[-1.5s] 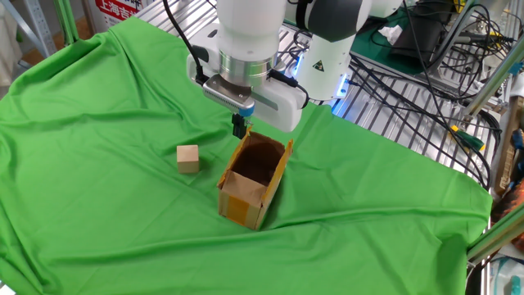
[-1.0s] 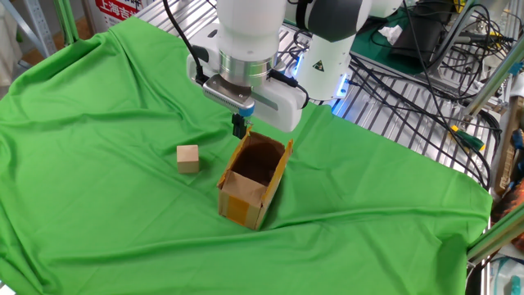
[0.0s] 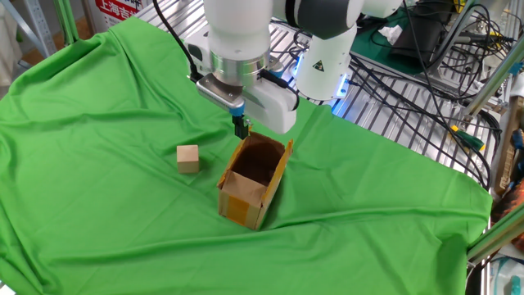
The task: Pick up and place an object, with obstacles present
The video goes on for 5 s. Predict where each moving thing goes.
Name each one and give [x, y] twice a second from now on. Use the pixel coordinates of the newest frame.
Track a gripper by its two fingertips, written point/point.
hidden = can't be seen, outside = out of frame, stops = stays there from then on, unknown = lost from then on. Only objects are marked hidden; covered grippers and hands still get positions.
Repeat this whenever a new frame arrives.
gripper: [241, 136]/[241, 136] [238, 135]/[238, 135] [238, 135]/[238, 135] [238, 136]/[238, 136] [237, 135]/[237, 135] [234, 135]/[234, 135] [230, 134]/[230, 134] [221, 131]/[221, 131] [203, 127]/[203, 127] [189, 125]/[189, 125] [188, 130]/[188, 130]

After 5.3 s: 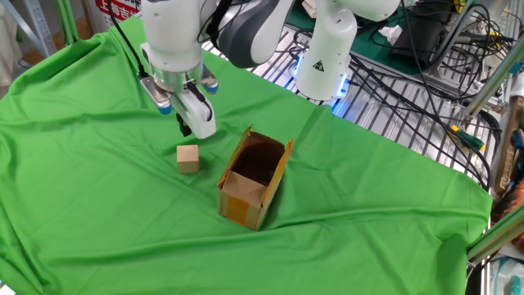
gripper: [186, 133]/[186, 133] [185, 134]/[185, 134] [183, 134]/[183, 134] [183, 134]/[183, 134] [183, 134]/[183, 134] [183, 134]/[183, 134] [178, 121]/[189, 148] [181, 124]/[188, 151] [183, 130]/[189, 157] [184, 133]/[190, 160] [185, 140]/[190, 166]

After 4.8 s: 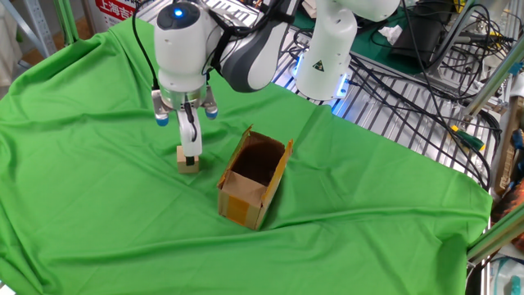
wooden cube: [187, 159] [187, 159] [187, 159] [187, 159] [187, 159] [187, 158] [187, 158] [187, 153] [187, 146] [188, 141] [194, 137]
gripper: [184, 136]/[190, 163] [185, 141]/[191, 168] [185, 144]/[190, 169] [185, 145]/[191, 170] [185, 145]/[191, 170] [185, 145]/[191, 170] [185, 145]/[191, 170] [186, 149]/[189, 162] [185, 139]/[189, 153] [185, 132]/[190, 146] [190, 130]/[195, 143]

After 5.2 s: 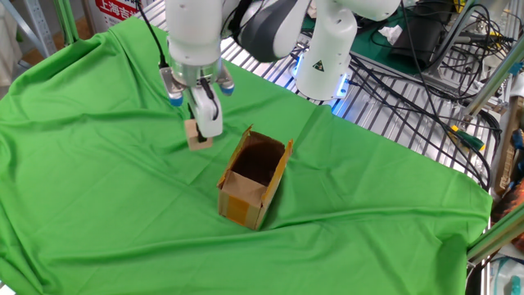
wooden cube: [198, 134] [203, 130] [206, 128] [206, 129] [206, 129] [206, 129] [206, 129] [213, 131] [238, 134] [260, 137] [278, 145]
gripper: [194, 126]/[199, 140] [201, 119]/[208, 134] [203, 118]/[210, 133] [201, 118]/[210, 133] [199, 119]/[210, 133] [198, 120]/[211, 133] [200, 121]/[213, 133] [212, 124]/[225, 136] [232, 124]/[245, 137] [255, 127]/[267, 142] [273, 133]/[285, 148]

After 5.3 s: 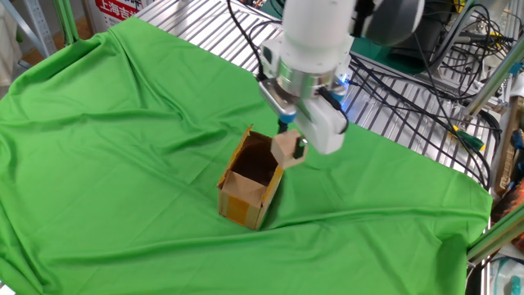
wooden cube: [289, 150] [295, 155] [297, 161] [297, 163] [298, 164] [298, 164] [299, 167] [302, 181] [305, 197] [305, 209] [303, 216]
gripper: [285, 140]/[297, 155] [290, 144]/[301, 160] [293, 152]/[303, 168] [292, 153]/[302, 169] [292, 152]/[303, 168] [292, 153]/[306, 167] [294, 161]/[308, 176] [296, 168]/[309, 183] [299, 186]/[311, 202] [299, 200]/[311, 216] [299, 209]/[311, 225]

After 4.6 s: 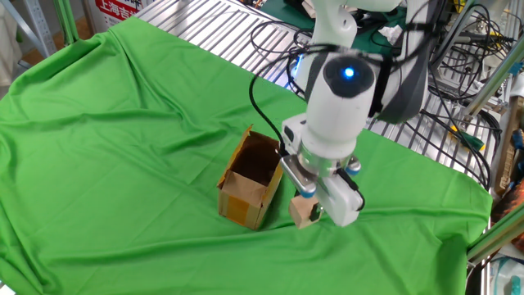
wooden cube: [305, 211] [303, 217] [302, 222] [300, 227] [300, 227] [300, 227] [297, 227] stops
gripper: [300, 202]/[311, 218] [299, 209]/[311, 225] [297, 214]/[309, 230] [296, 218]/[308, 233] [297, 218]/[308, 233] [297, 218]/[308, 234] [297, 218]/[308, 234] [297, 218]/[308, 234] [293, 209]/[315, 239] [299, 195]/[322, 225] [299, 177]/[324, 207]

